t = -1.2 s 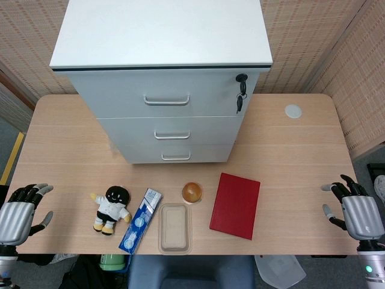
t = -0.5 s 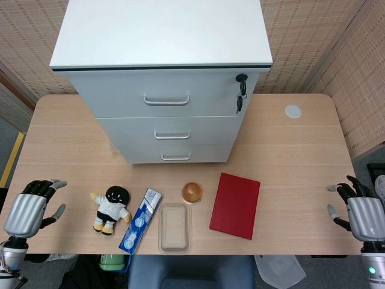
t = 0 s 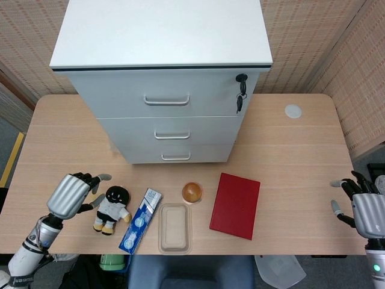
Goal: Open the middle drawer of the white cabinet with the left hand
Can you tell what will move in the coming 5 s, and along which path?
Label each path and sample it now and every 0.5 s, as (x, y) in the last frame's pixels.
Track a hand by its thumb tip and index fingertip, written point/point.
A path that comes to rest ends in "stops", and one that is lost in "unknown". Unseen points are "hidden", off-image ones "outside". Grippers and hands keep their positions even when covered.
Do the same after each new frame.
white drawer with metal handle: (175, 154) (175, 154) (175, 154) (175, 154) (175, 154) (175, 154) (175, 156) (175, 160) (175, 163) (175, 164) (175, 166)
left robot hand: (104, 195)/(111, 177) (138, 180)/(151, 168) (153, 172)/(165, 162) (161, 168)/(170, 159) (165, 167)/(171, 158) (166, 168)/(173, 159) (168, 170)/(175, 162) (168, 179)/(175, 171) (167, 186)/(175, 177) (164, 191)/(172, 182) (163, 195)/(170, 186)
right robot hand: (333, 201)/(330, 184) (335, 199)/(333, 182) (336, 200)/(334, 182) (338, 202)/(335, 184) (341, 202)/(339, 184) (345, 202)/(342, 184) (346, 203)/(343, 185) (347, 204)/(345, 186) (348, 205)/(346, 187) stops

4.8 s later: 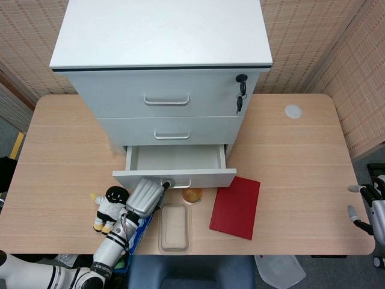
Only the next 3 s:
white drawer with metal handle: (175, 166) (175, 168) (175, 170) (175, 173) stops
left robot hand: (164, 193)/(171, 184) (163, 198)/(170, 190) (162, 204)/(170, 196) (162, 210)/(169, 202) (159, 212)/(165, 205) (135, 207)/(140, 202) (81, 189)/(88, 186)

